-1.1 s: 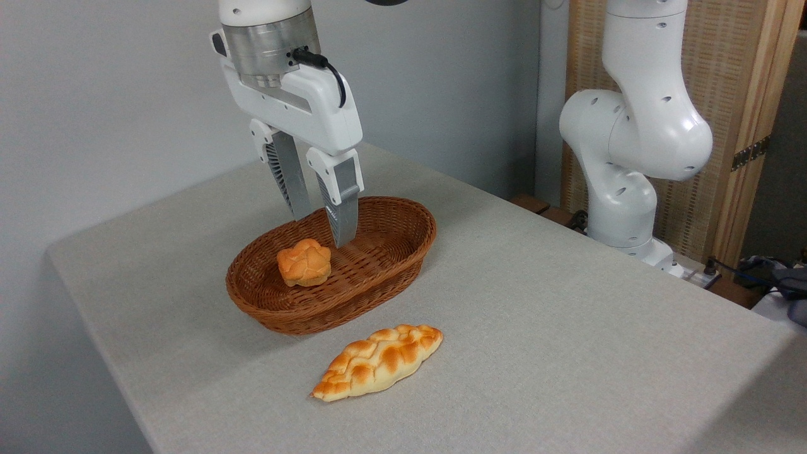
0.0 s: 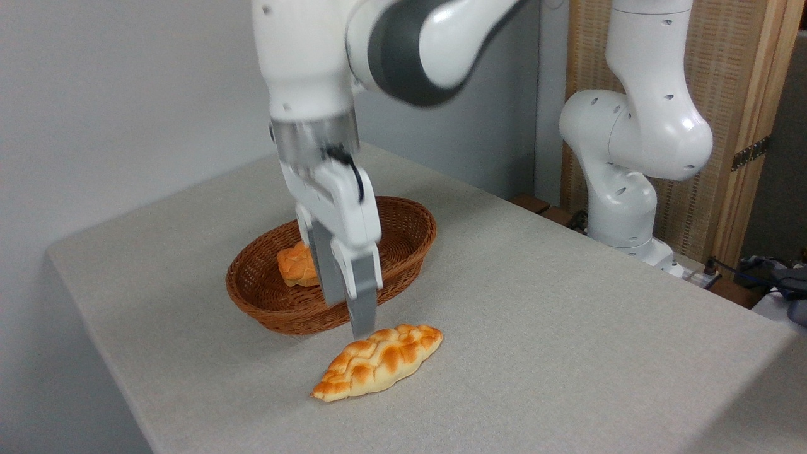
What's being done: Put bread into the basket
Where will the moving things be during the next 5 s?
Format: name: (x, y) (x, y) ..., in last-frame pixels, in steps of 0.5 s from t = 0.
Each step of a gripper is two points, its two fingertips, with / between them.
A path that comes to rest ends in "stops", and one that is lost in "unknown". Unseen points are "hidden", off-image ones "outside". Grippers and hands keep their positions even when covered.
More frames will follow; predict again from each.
long braided bread: (377, 362) (377, 362) (376, 359) (373, 355) (372, 356) (355, 346) (337, 280) (352, 229) (362, 247) (357, 265) (357, 275)
robot gripper: (335, 303)/(363, 335) (353, 335)/(382, 371) (361, 351)/(390, 383) (363, 353)/(390, 386) (363, 353)/(381, 376) (344, 340)/(363, 363) (326, 274)/(343, 295) (340, 224)/(354, 244) (349, 233)/(365, 256) (329, 222)/(353, 250) (298, 198)/(329, 226)

